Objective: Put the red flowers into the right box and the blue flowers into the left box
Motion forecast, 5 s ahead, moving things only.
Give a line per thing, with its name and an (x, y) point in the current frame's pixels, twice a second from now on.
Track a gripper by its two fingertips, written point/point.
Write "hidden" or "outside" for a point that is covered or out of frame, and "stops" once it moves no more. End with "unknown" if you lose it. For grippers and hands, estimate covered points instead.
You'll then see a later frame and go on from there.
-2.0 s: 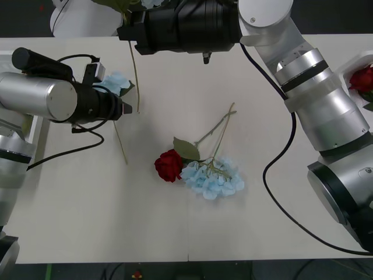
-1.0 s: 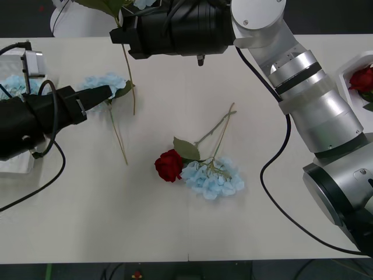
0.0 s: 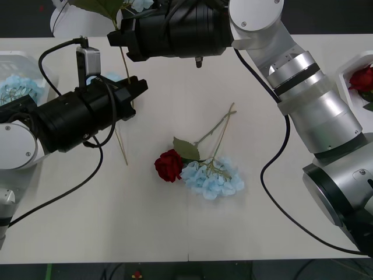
blue hydrangea flower: (116, 33) (114, 33) (104, 31) (43, 32) (6, 29) hidden hidden hidden hidden hidden hidden
robot's left gripper: (144, 82)/(138, 80) (143, 82)/(143, 82) (133, 79)/(133, 79) (61, 83)/(60, 83) outside outside outside outside (77, 106)/(46, 112) (133, 116)/(104, 118) (128, 116)/(100, 117)
robot's right gripper: (108, 36)/(108, 36) (106, 37)/(109, 35) (94, 35)/(118, 25) (121, 25)/(144, 25) (179, 19)/(190, 54) (205, 52)/(198, 79) (222, 93)/(206, 112) (224, 114)/(206, 131) (224, 128)/(205, 143) (223, 135)/(202, 147) (223, 141)/(203, 153)

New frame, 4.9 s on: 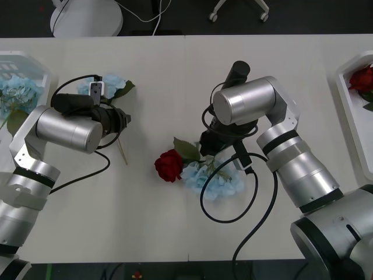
blue hydrangea flower: (107, 107) (108, 107) (111, 104) (106, 87) hidden hidden hidden hidden hidden hidden hidden
blue hydrangea flower: (212, 163) (214, 163) (229, 164) (242, 159) (234, 116) (227, 73) (211, 38) (163, 39) (115, 41) (84, 41) (75, 40)
red rose: (185, 152) (183, 151) (171, 147) stops
robot's left gripper: (128, 118)/(100, 119) (120, 114)/(106, 115) (113, 115)/(113, 115) (95, 91)/(95, 91) (10, 63)/(9, 63) outside outside outside outside (42, 100)/(22, 100) (81, 109)/(67, 99)
robot's right gripper: (223, 139)/(203, 152) (219, 145)/(205, 153) (209, 152)/(209, 152) (233, 155)/(233, 155) (254, 140)/(254, 141) (243, 99)/(243, 99) (212, 50)/(212, 50) (176, 50)/(177, 49) (119, 55)/(119, 55) (89, 50)/(90, 50) (85, 52)/(85, 52)

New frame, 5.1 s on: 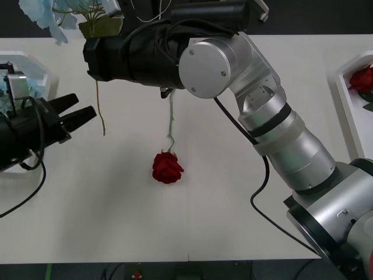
blue hydrangea flower: (75, 40) (74, 40) (59, 38) (43, 36) (28, 34) (5, 36) hidden hidden (2, 80) hidden hidden
robot's left gripper: (93, 109)/(78, 97) (130, 110)/(114, 100) (128, 97)/(127, 97) (126, 96)/(126, 96) (73, 89)/(72, 89) (29, 83)/(29, 83) outside outside outside outside (80, 94)/(59, 127)
robot's right gripper: (84, 53)/(84, 53) (84, 53)/(84, 53) (84, 53)/(84, 53) (68, 49)/(95, 46) (113, 52)/(138, 50) (195, 81)/(204, 60) (236, 93)/(234, 62) (250, 96)/(246, 65) stops

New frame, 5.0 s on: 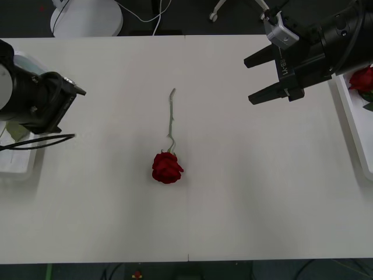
red rose: (169, 146) (169, 146) (169, 146) (169, 146) (167, 149) (160, 155) (153, 160) (149, 158) (145, 153) (142, 141) (141, 118)
robot's left gripper: (80, 94)/(59, 127) (125, 90)/(124, 127) (163, 102)/(171, 134) (168, 119)/(177, 148) (169, 128)/(177, 157) (162, 136)/(169, 165) (157, 144)/(157, 174) (156, 164)/(156, 171) (153, 163)/(153, 164) (138, 142)/(138, 142) (118, 104)/(118, 104)

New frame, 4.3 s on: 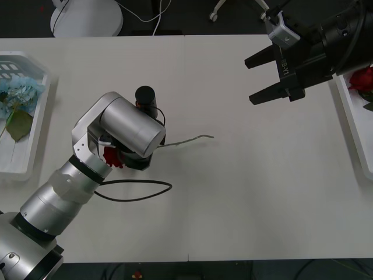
red rose: (143, 150) (142, 127) (140, 104) (141, 84) (152, 73) (188, 86) (189, 88) (188, 86) (216, 78) (264, 63) (371, 26)
robot's left gripper: (146, 152)/(146, 152) (122, 122)/(122, 122) (119, 91)/(119, 91) (142, 85)/(141, 85) (159, 68)/(159, 68) (195, 79)/(195, 79) (200, 80)/(200, 80) (205, 79)/(197, 81) (184, 68)/(170, 74) (115, 84)/(109, 85) (107, 111)/(97, 89)
robot's right gripper: (250, 96)/(246, 65) (250, 97)/(245, 66) (255, 111)/(250, 83) (254, 121)/(252, 100) (227, 140)/(234, 127) (198, 148)/(208, 134) (194, 156)/(197, 152) (195, 154)/(195, 154) (208, 151)/(208, 150) (277, 117)/(277, 117) outside

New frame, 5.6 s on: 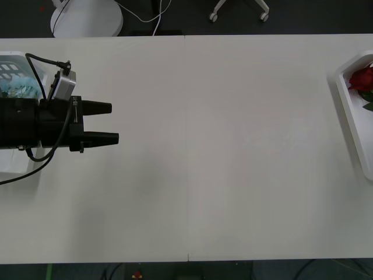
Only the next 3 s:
robot's left gripper: (118, 137)/(112, 110) (130, 147)/(124, 120) stops
robot's right gripper: outside outside outside (350, 91)/outside (298, 105)/(304, 77) (275, 110)/(275, 79) (277, 115)/(275, 82)

